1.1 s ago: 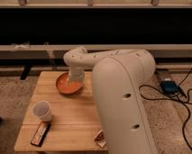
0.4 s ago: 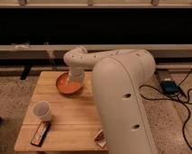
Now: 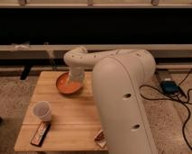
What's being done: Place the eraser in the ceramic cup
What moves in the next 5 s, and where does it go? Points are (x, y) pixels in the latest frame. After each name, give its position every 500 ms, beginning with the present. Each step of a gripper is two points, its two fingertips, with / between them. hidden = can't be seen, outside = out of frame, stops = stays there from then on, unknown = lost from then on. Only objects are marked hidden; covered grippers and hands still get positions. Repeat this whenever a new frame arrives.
robot's right gripper: (85, 90)/(66, 87) (85, 90)/(66, 87) (85, 90)/(66, 87) (85, 90)/(66, 87) (86, 96)/(66, 95) (84, 113)/(61, 113) (76, 128)/(52, 129) (61, 132)/(37, 135) (57, 131)/(34, 134) (54, 130)/(31, 132) (53, 130)/(32, 132)

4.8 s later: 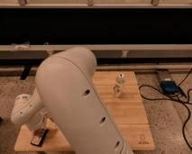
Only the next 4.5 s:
black and orange eraser: (40, 134) (40, 134) (44, 133) (48, 134) (48, 127) (45, 116) (43, 106) (42, 101) (42, 99) (42, 102)
robot's right gripper: (53, 130)/(31, 132) (51, 131)/(34, 133) (47, 131)/(42, 132) (47, 132)/(46, 132) (52, 127)/(51, 127) (47, 115)/(45, 115) (42, 103)/(41, 104) (40, 95)/(38, 96) (50, 93)/(35, 95) (55, 94)/(31, 98)

